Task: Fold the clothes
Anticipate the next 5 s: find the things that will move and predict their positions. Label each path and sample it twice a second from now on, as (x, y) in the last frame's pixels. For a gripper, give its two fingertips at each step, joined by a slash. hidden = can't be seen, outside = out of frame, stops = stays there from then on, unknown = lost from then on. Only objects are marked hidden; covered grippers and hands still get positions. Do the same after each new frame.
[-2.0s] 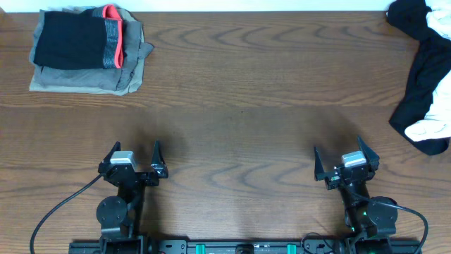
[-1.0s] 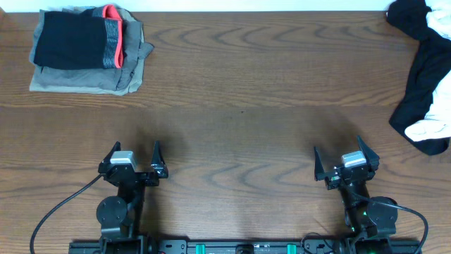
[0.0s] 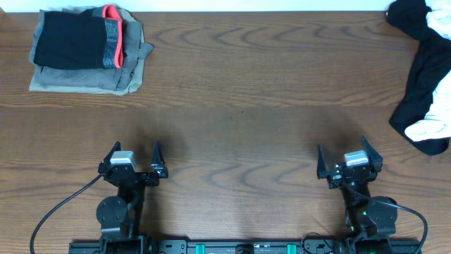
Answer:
robot's left gripper: (119, 144)/(156, 144) (120, 140)/(158, 142) (125, 120)/(164, 127) (128, 76)/(165, 81) (139, 100)/(171, 99) (151, 112)/(181, 110) (132, 88)/(165, 80) (143, 90)/(177, 84) (147, 92)/(180, 86) stops
robot's right gripper: (320, 145)/(359, 137) (323, 143)/(364, 136) (334, 128)/(380, 123) (331, 64)/(377, 51) (298, 61)/(332, 43) (291, 75)/(320, 64) (382, 43)/(421, 45) (450, 84)/outside outside outside outside

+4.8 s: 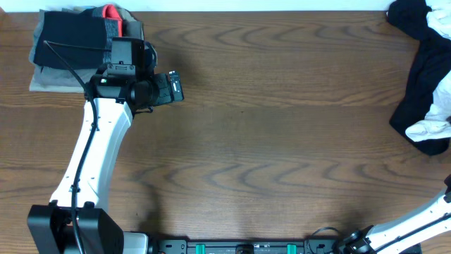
white t-shirt: (438, 97) (440, 97) (441, 57) (443, 47) (405, 48) (337, 35) (271, 43) (250, 77) stops
black garment with white tag: (426, 78) (427, 79) (428, 83) (423, 93) (420, 98) stops
robot's left gripper: (147, 93)/(180, 87) (148, 93)/(182, 87) (148, 93)/(182, 87) (148, 93)/(182, 87) (148, 93)/(182, 87) (142, 87)/(175, 80) (135, 77)/(169, 71) (132, 77)/(167, 71) (166, 80)/(199, 78) (156, 83)/(187, 77) (151, 85)/(182, 78)
robot's right gripper: outside outside outside outside outside outside outside (254, 22)/(272, 15) (287, 33)/(307, 29) (263, 77)/(275, 75) (251, 91)/(261, 89)

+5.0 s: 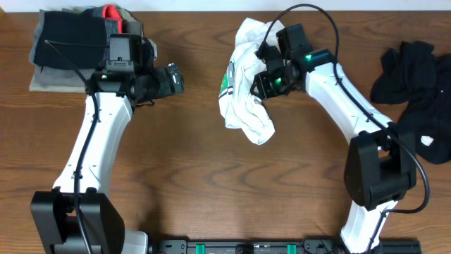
white t-shirt: (250, 79) (250, 79) (252, 78) (286, 72) (311, 61) (274, 45) (287, 63) (301, 82) (296, 89) (280, 89) (274, 104)
robot's left gripper: (151, 85)/(182, 78) (151, 88)/(182, 81) (151, 88)/(182, 81) (151, 88)/(182, 80) (150, 73)/(181, 66) (129, 70)/(159, 60) (128, 70)/(158, 60) (105, 63)/(138, 51) (102, 66)/(135, 54) (97, 68)/(131, 55) (75, 73)/(108, 56)
robot's right gripper: (251, 91)/(261, 89) (251, 94)/(257, 93) (257, 86)/(257, 86) (357, 31)/(357, 31) outside outside outside outside outside (208, 32)/(208, 32) (187, 99)/(193, 91)

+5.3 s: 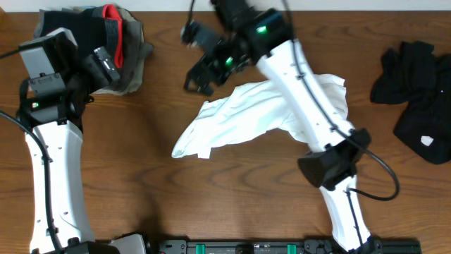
white t-shirt: (270, 111) (270, 111) (270, 111) (270, 111) (270, 111) (270, 111) (261, 90) (245, 83) (229, 78) (213, 74) (200, 76)
robot's left gripper: (78, 71)/(113, 57) (171, 49)/(204, 58) (214, 66)/(240, 78) (223, 78)/(245, 89) (237, 86)/(252, 95) (239, 88)/(240, 89) (231, 39)/(232, 39) (213, 12)/(214, 13) outside outside outside
robot's right gripper: (191, 80)/(211, 57) (273, 26)/(305, 13) (330, 13)/(356, 10) (330, 14)/(356, 11) (331, 15)/(356, 11) (331, 15)/(356, 12) (330, 21)/(354, 19) (321, 35)/(346, 32) (289, 67)/(311, 60) (257, 80)/(276, 68) (236, 101)/(253, 87)

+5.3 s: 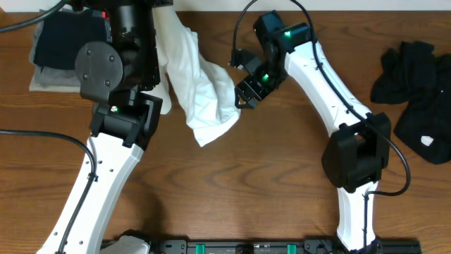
white t-shirt: (192, 78) (187, 78) (192, 75) (208, 68) (220, 68) (220, 82) (216, 98) (209, 111) stops
robot's left gripper: outside outside outside outside (59, 4)/(60, 4) (98, 23)/(100, 22) (129, 32)/(130, 32) stops
robot's right gripper: (236, 106)/(253, 92) (201, 109)/(213, 94) (214, 96)/(214, 96) (296, 44)/(296, 44) (321, 68)/(321, 68) (301, 55)/(301, 55) (285, 62)/(296, 59) (283, 79)/(296, 76) (275, 94)/(286, 95) (276, 85)/(277, 86) (286, 91)/(299, 95)

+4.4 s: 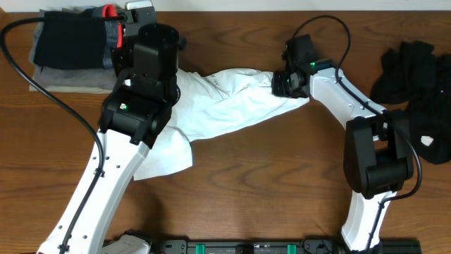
white t-shirt: (208, 113) (208, 113) (208, 113) (207, 113) (207, 113) (206, 113) (220, 111) (242, 107) (236, 121) (240, 124) (246, 122)
robot's left gripper: (127, 33)/(128, 33) (128, 34)/(128, 34) (128, 34)/(129, 34) (128, 34)/(128, 34) (128, 34)/(129, 34) (128, 35)/(129, 34) (128, 35)/(129, 35) (114, 41)/(115, 41) (68, 76)/(70, 76) (119, 64)/(120, 64) (142, 69)/(143, 69)
robot's right gripper: (275, 88)/(280, 89) (284, 92)/(296, 95) (279, 89)/(292, 93) (275, 91)/(286, 94) (271, 97)/(282, 100) (261, 95)/(269, 97) (277, 86)/(277, 86) (346, 83)/(346, 83) (387, 87)/(387, 87) (352, 95)/(352, 95) (337, 80)/(338, 80)

